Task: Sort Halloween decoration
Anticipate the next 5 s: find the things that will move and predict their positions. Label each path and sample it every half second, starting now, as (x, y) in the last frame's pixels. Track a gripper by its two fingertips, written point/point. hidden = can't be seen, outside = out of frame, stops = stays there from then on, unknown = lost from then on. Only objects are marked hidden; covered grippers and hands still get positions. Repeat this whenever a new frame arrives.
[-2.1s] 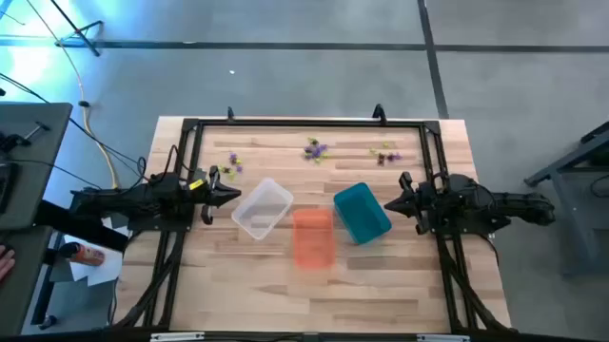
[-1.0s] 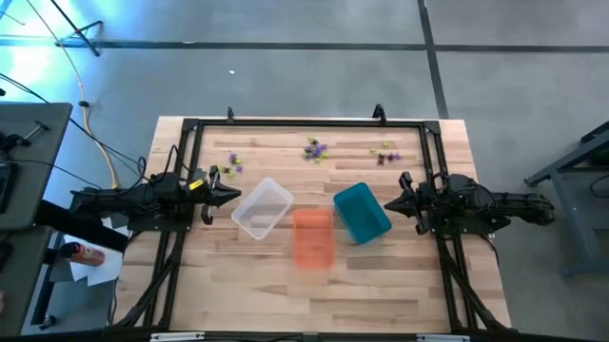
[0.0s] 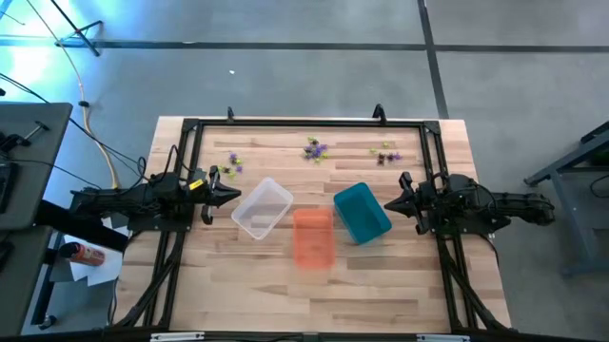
robot's right gripper: (384, 207)/(384, 207) (384, 207)/(384, 207) (384, 207)/(384, 207) (384, 207)/(384, 207) (416, 158)/(416, 158) (371, 138)/(371, 138) (376, 153)/(383, 153) (380, 159)/(387, 159) (377, 163)/(384, 164) (371, 166)/(378, 167) (370, 169)/(377, 169)

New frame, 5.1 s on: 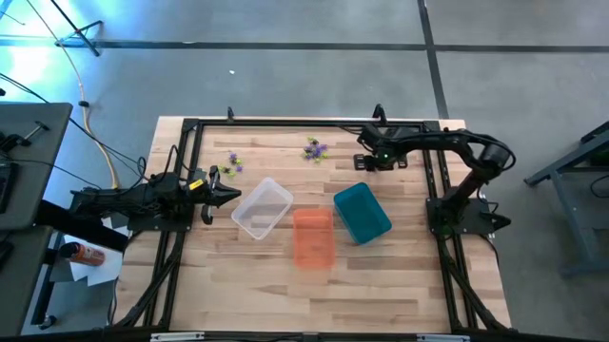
robot's left gripper: (241, 194)/(241, 194) (241, 194)/(241, 194) (241, 194)/(241, 194) (241, 194)/(241, 194) (241, 194)/(241, 194) (241, 194)/(241, 194) (241, 194)/(241, 194) (241, 194)/(241, 194) (241, 194)/(241, 195) (234, 181)/(234, 182) (222, 145)/(222, 145)
robot's right gripper: (371, 169)/(378, 169) (374, 168)/(376, 167) (353, 152)/(353, 152) (335, 184)/(335, 184) (318, 219)/(318, 219) (315, 232)/(315, 232) (316, 235)/(316, 231) (309, 221)/(307, 204) (332, 173)/(337, 160) (338, 162)/(342, 148) (330, 144)/(337, 133)

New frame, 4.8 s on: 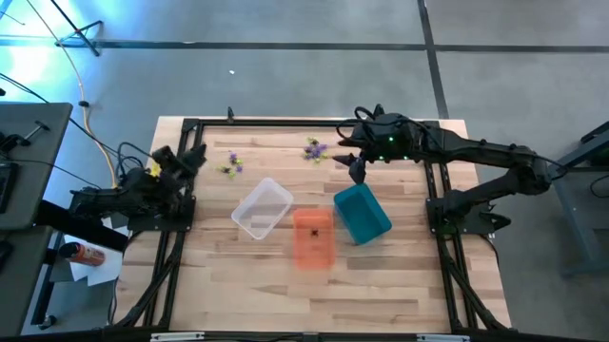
robot's left gripper: (207, 144)/(207, 144) (239, 146)/(241, 150) (237, 140)/(241, 144) (237, 141)/(241, 146) (239, 146)/(243, 151) (238, 144)/(242, 148) (238, 143)/(242, 147) (238, 144)/(242, 148) (241, 151)/(244, 155) (242, 156)/(244, 160) (241, 150)/(244, 153)
robot's right gripper: (334, 156)/(339, 143) (318, 130)/(329, 123) (300, 139)/(311, 135) (295, 149)/(305, 145) (311, 149)/(318, 144) (322, 154)/(328, 152) (318, 135)/(321, 134) (309, 140)/(309, 140) (316, 143)/(316, 143) stops

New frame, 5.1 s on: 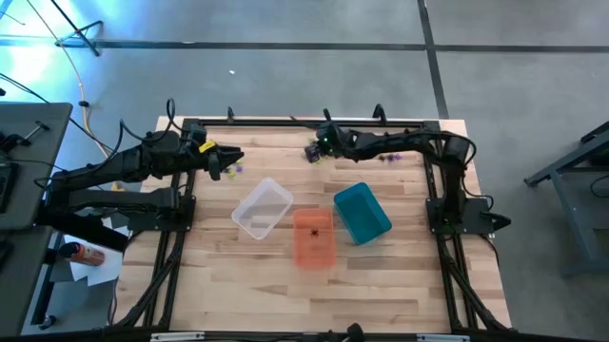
small green decoration: (324, 156) (327, 158) (332, 162) (335, 164) (335, 164) (335, 164) (335, 164) (335, 164) (335, 164) (335, 164) hidden
robot's right gripper: (318, 142)/(318, 142) (311, 140)/(311, 140) (312, 161)/(312, 161) (298, 152)/(298, 152) (295, 159)/(303, 157) (295, 163)/(301, 161) (297, 164)/(303, 162) (300, 160)/(301, 160) (300, 149)/(300, 149) (304, 167)/(304, 167) (323, 196)/(323, 196)

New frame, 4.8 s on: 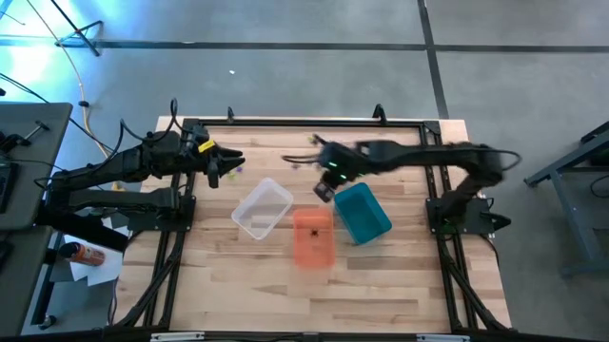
black toy spider: hidden hidden (316, 225) hidden hidden hidden (317, 248) stops
robot's left gripper: (243, 154)/(245, 159) (244, 155)/(246, 161) (244, 155)/(246, 162) (244, 155)/(246, 163) (244, 154)/(246, 163) (244, 155)/(246, 163) (247, 155)/(250, 162) (228, 169)/(233, 175) (219, 168)/(222, 174) (227, 164)/(230, 171) (227, 167)/(228, 174)
robot's right gripper: (323, 181)/(323, 181) (322, 216)/(322, 216) (314, 236)/(314, 236) (316, 247)/(316, 247) (316, 249)/(316, 249) (314, 252)/(310, 238) (342, 217)/(347, 202) (336, 204)/(344, 193) (333, 207)/(342, 196) (322, 208)/(331, 198) (320, 209)/(329, 199)

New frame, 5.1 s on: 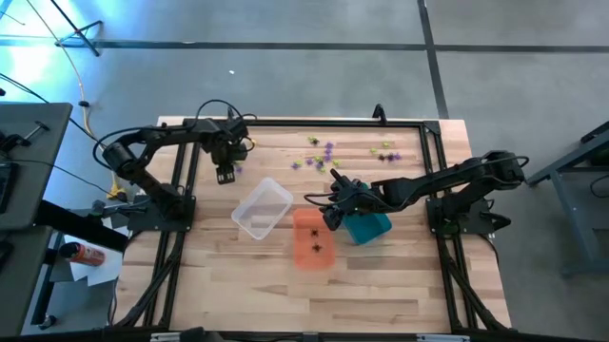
black toy spider: hidden hidden hidden hidden (236, 149) (249, 157) (271, 177) (291, 200) (311, 223) hidden hidden
robot's left gripper: (225, 166)/(227, 173) (226, 167)/(226, 173) (226, 169)/(226, 173) (226, 158)/(226, 158) (235, 152)/(235, 152) (245, 153)/(245, 153) (271, 178)/(271, 178) (293, 196)/(293, 196) (310, 220)/(310, 220) (306, 231)/(306, 231) (305, 230)/(305, 232)
robot's right gripper: (320, 209)/(329, 199) (320, 208)/(329, 198) (321, 204)/(330, 194) (321, 201)/(330, 192) (313, 194)/(321, 181) (302, 185)/(306, 169) (312, 186)/(315, 170) (336, 174)/(340, 157) (350, 174)/(355, 157) stops

